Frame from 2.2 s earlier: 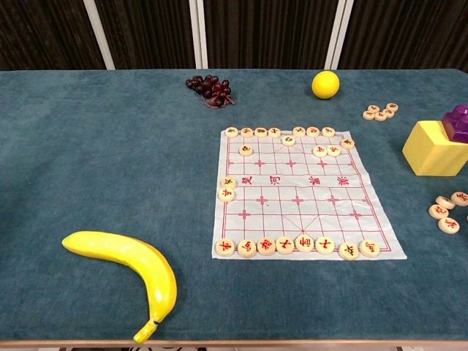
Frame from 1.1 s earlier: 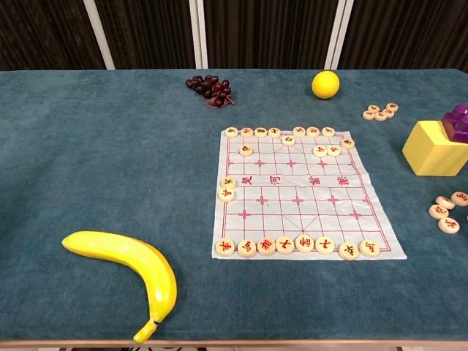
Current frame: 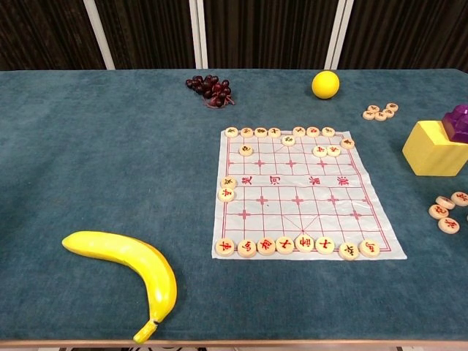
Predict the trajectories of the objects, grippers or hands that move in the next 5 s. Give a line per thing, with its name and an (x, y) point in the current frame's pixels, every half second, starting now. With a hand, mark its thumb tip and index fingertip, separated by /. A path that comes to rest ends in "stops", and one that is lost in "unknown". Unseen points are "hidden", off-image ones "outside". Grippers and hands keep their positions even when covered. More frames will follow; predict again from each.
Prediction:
white robot hand with black fingers: outside outside outside (382, 109)/(363, 65) (364, 116)/(349, 76) (343, 118)/(333, 83) (329, 123)/(322, 95) (322, 131)/(317, 108) (315, 135)/(310, 116) (313, 138)/(310, 121) (314, 140)/(312, 124)

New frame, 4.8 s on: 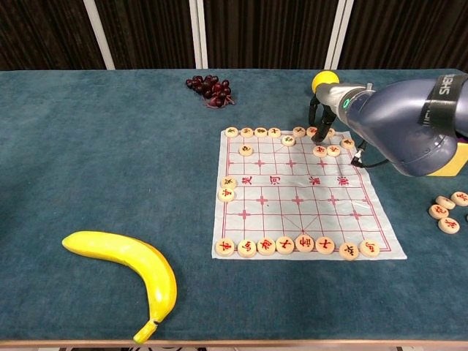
round wooden xiangqi piece with red character: (313, 132) (313, 132) (313, 132) (313, 132) (312, 131) (308, 125) (298, 119) (280, 122) stops
white robot hand with black fingers: (314, 140)/(312, 124) (314, 140)/(311, 125) (312, 140)/(311, 125) (314, 140)/(313, 126) (313, 139)/(312, 125) (310, 132)/(308, 120) (300, 126)/(299, 113) (283, 130)/(282, 117) stops

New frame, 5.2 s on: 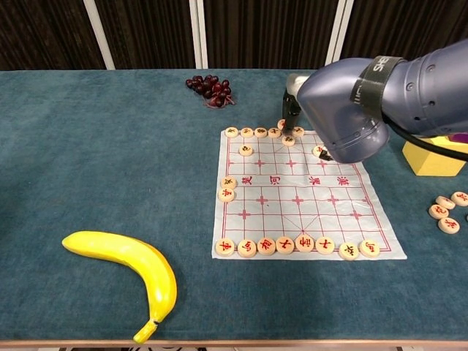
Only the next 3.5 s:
round wooden xiangqi piece with red character: (284, 124) (280, 127) (277, 128) stops
white robot hand with black fingers: (285, 132)/(285, 118) (282, 134)/(282, 121) (278, 134)/(278, 122) (277, 136)/(277, 123) (276, 135)/(276, 122) (272, 131)/(272, 117) (260, 106)/(258, 81) (246, 74)/(242, 34)

